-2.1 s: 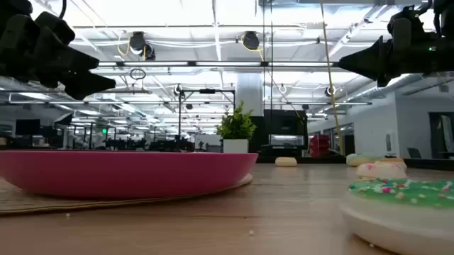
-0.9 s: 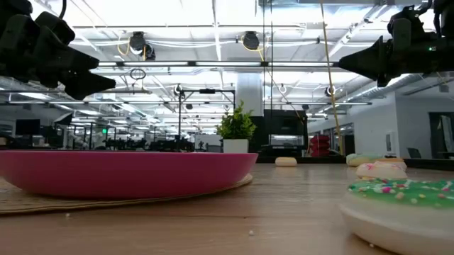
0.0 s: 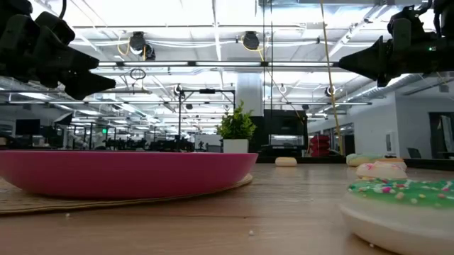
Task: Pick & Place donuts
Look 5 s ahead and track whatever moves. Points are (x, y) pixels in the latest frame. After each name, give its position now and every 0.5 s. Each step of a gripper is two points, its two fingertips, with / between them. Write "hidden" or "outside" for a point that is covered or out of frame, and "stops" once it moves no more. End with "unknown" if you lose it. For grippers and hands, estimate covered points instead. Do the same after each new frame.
robot's right gripper: (338, 68)/(338, 69) (338, 68)/(338, 69) (338, 68)/(338, 69) (338, 68)/(338, 69) (338, 68)/(338, 69) (338, 68)/(338, 69) (338, 68)/(338, 69) (338, 66)/(338, 67) (339, 58)/(339, 60) stops

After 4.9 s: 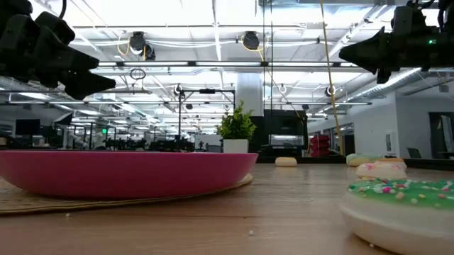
robot's right gripper: (339, 58)/(339, 60) (330, 57)/(331, 59) (361, 121)/(365, 119) (382, 155)/(387, 151) (384, 174)/(391, 168) (383, 173)/(390, 170) (375, 154)/(382, 153) (384, 165)/(389, 161) (378, 176)/(383, 172) (374, 175)/(378, 173) (372, 174)/(376, 172)

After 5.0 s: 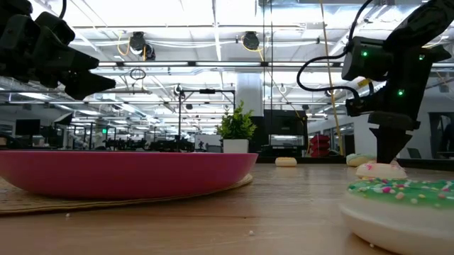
orange-glazed donut: (384, 166) (348, 154) (304, 121) (285, 99) (275, 96) (258, 48) hidden hidden (160, 146) (185, 156) (194, 161)
robot's right gripper: (372, 174)/(376, 172) (338, 160)/(341, 160) (296, 126)/(299, 127) (279, 98)/(282, 100) (268, 98)/(270, 101) (251, 51)/(249, 59) outside/(194, 12) (90, 26)/(101, 36) (149, 159)/(156, 154) (166, 166)/(176, 160) (177, 173)/(188, 168)

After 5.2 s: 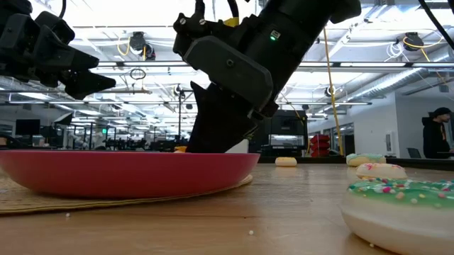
green-frosted donut with sprinkles: (417, 215) (417, 215) (417, 215) (417, 215) (417, 215) (417, 215) (418, 216) (406, 213) (371, 202) (346, 195) (335, 192)
robot's right gripper: (174, 173)/(189, 168) (177, 103)/(196, 113) (332, 115)/(340, 116) outside/(277, 19) (331, 128)/(295, 139) (357, 169)/(317, 169) outside/(338, 225) (360, 247)/(326, 220) (316, 222)/(308, 207) (319, 224)/(309, 207) (304, 216)/(303, 203)

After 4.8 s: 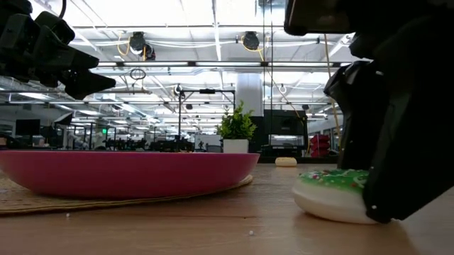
green-frosted donut with sprinkles: (345, 196) (321, 187) (319, 177) (303, 152) (281, 127) (227, 83) (187, 35) (184, 53) (192, 91) (201, 130) (208, 160)
robot's right gripper: (310, 221)/(303, 206) (294, 211)/(296, 199) (306, 195)/(309, 183) (295, 158)/(298, 149) (283, 154)/(286, 145) (216, 98)/(223, 98) (174, 53)/(183, 65) (168, 73)/(178, 85) (191, 128)/(199, 134) (201, 144)/(209, 148) (198, 143)/(210, 149)

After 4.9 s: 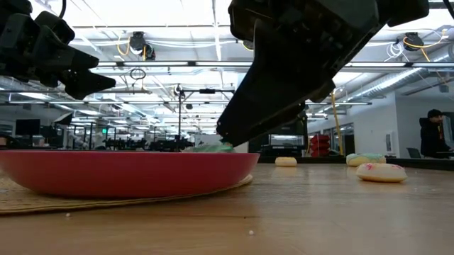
robot's right gripper: (198, 143)/(211, 150) (210, 120)/(219, 130) (341, 138)/(345, 138) (372, 175)/(374, 168) (360, 195)/(365, 190) (366, 199)/(371, 194) (353, 168)/(360, 172) (353, 162)/(360, 166) (370, 176)/(377, 179) (362, 183)/(370, 188) (357, 186)/(365, 190)

